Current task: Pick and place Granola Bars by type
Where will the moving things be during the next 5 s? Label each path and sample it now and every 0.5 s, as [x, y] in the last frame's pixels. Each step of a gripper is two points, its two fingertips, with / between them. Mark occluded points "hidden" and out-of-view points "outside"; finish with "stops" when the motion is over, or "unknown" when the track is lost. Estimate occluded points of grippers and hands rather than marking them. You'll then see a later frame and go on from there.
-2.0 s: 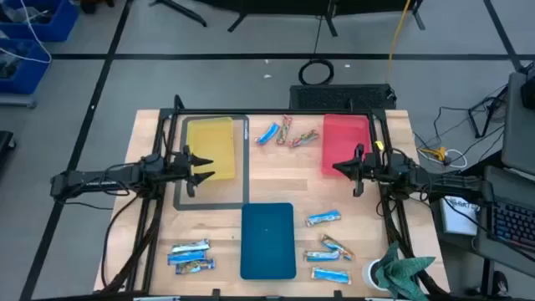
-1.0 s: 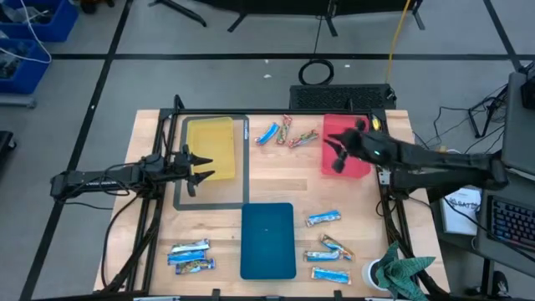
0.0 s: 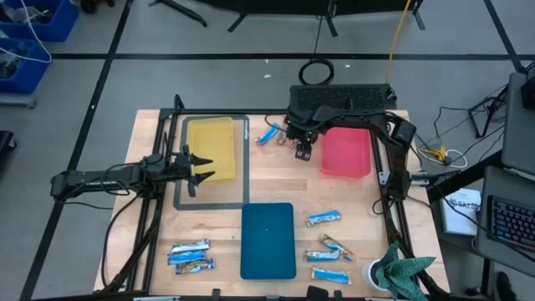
pink-ended granola bar: [304, 139] [304, 139] [304, 139] [304, 139] hidden hidden [246, 165] [247, 166] [247, 168] [247, 169] [242, 166]
robot's left gripper: [213, 162]/[215, 172] [213, 162]/[215, 173] [213, 162]/[215, 173] [213, 162]/[215, 173] [213, 162]/[215, 173] [211, 154]/[213, 165] [215, 151]/[217, 163] [248, 165]/[245, 178] [246, 165]/[243, 178] [242, 168]/[240, 178] [241, 165]/[241, 166]
robot's right gripper: [302, 148]/[305, 139] [304, 147]/[306, 138] [299, 136]/[301, 127] [301, 141]/[303, 133] [298, 143]/[299, 141] [269, 148]/[269, 147] [240, 165]/[240, 165] [240, 169]/[239, 168] stops

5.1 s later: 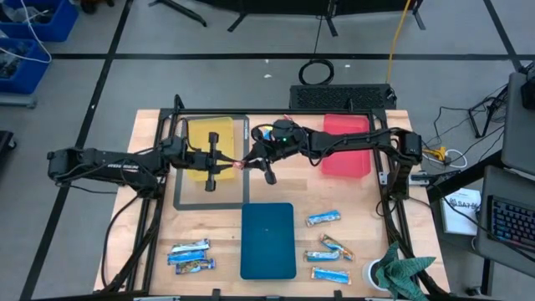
pink-ended granola bar: [241, 165] [224, 143] [220, 142] [216, 142] [213, 142] stops
robot's left gripper: [239, 161]/[239, 162] [223, 140]/[223, 140] [211, 137]/[211, 137] [209, 135]/[211, 137] [207, 127]/[213, 135] [211, 126]/[217, 138] [213, 128]/[218, 142] [214, 129]/[219, 143] [214, 130]/[219, 143] [214, 131]/[219, 144] [218, 128]/[222, 141]
robot's right gripper: [240, 166]/[240, 163] [247, 158]/[247, 154] [261, 156]/[260, 152] [280, 140]/[281, 136] [288, 131]/[290, 128] [286, 123]/[287, 120] [284, 126]/[287, 122] [279, 131]/[287, 125] [283, 133]/[291, 127] [283, 134]/[283, 134] [267, 129]/[267, 129]

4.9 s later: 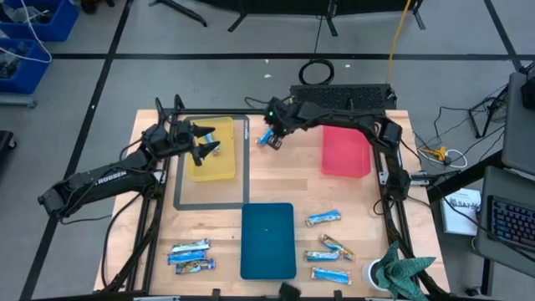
pink-ended granola bar: hidden [233, 139] [233, 140] [232, 138] [231, 135] [223, 142] [221, 154] [223, 158] stops
robot's left gripper: [216, 129]/[220, 142] [225, 121]/[228, 135] [226, 120]/[228, 133] [233, 123]/[236, 134] [233, 126]/[234, 127] [227, 128]/[228, 128] [216, 139]/[219, 142] [228, 138]/[229, 150] stops
robot's right gripper: [274, 130]/[274, 130] [239, 143]/[239, 143] [237, 145]/[237, 145] [237, 144]/[237, 144] [238, 144]/[238, 144] [246, 149]/[247, 146] [258, 134]/[259, 131] [267, 131]/[272, 122] [265, 139]/[269, 131] [269, 143]/[272, 135] [258, 137]/[262, 129]

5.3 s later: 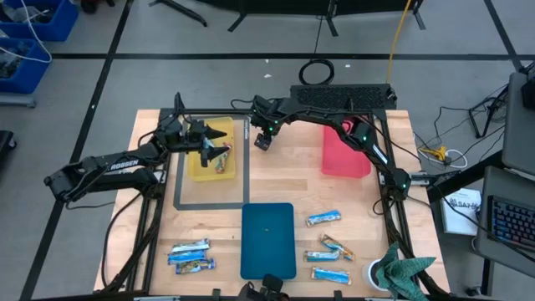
robot's right gripper: [261, 141]/[265, 133] [274, 147]/[277, 140] [276, 145]/[277, 143] [265, 145]/[265, 145] [271, 148]/[272, 145] [277, 153]/[278, 145] [274, 148]/[275, 140] [273, 147]/[274, 141] [267, 146]/[267, 146] [226, 155]/[226, 155] [218, 150]/[218, 149]

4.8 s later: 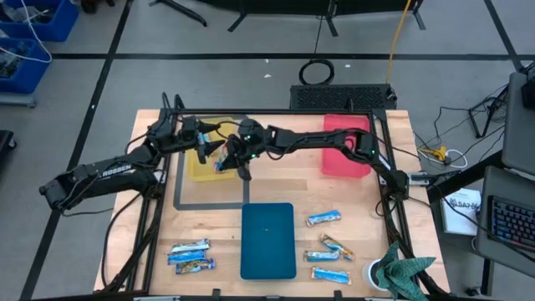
blue and pink granola bar: [223, 160] [214, 171] stops
blue and white granola bar: [323, 218] [323, 218] [323, 218] [323, 218] [323, 218] [323, 218] [320, 222] [320, 222] [317, 218] [317, 191] [339, 140]
robot's left gripper: [220, 127]/[225, 140] [220, 128]/[225, 142] [223, 136]/[225, 150] [225, 147]/[224, 163] stops
robot's right gripper: [219, 167]/[219, 167] [219, 152]/[219, 148] [236, 168]/[236, 159] [290, 161]/[291, 152] [320, 201]/[320, 194] [326, 214]/[328, 206] [324, 225]/[325, 219] [324, 226]/[325, 220] [319, 218]/[319, 218] [311, 188]/[311, 188] [343, 143]/[343, 143]

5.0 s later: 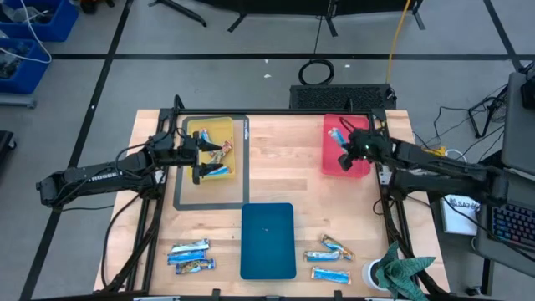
blue and white granola bar: [339, 140] [343, 151] stops
blue granola bar: [331, 275] [331, 275] [331, 275] [331, 275] [331, 275] [329, 270] [323, 258] [320, 236] [326, 209] [344, 193] [344, 193]
blue and silver granola bar: [322, 256] [322, 256] [322, 256] [322, 256] [322, 256] [321, 253] [320, 247] [321, 228] [327, 201] [333, 185] [333, 185]
blue and brown granola bar: [338, 247] [338, 247] [338, 247] [338, 247] [338, 247] [339, 245] [341, 240] [338, 239] [338, 239] [344, 237] [344, 237]
robot's right gripper: [343, 143]/[343, 143] [344, 142]/[348, 139] [325, 196]/[325, 196] [327, 252]/[327, 252] [327, 283]/[327, 283] [330, 284]/[330, 284] [326, 253]/[326, 253] [322, 229]/[322, 229] [315, 219]/[315, 219] [326, 220]/[326, 218] [336, 239]/[338, 230]

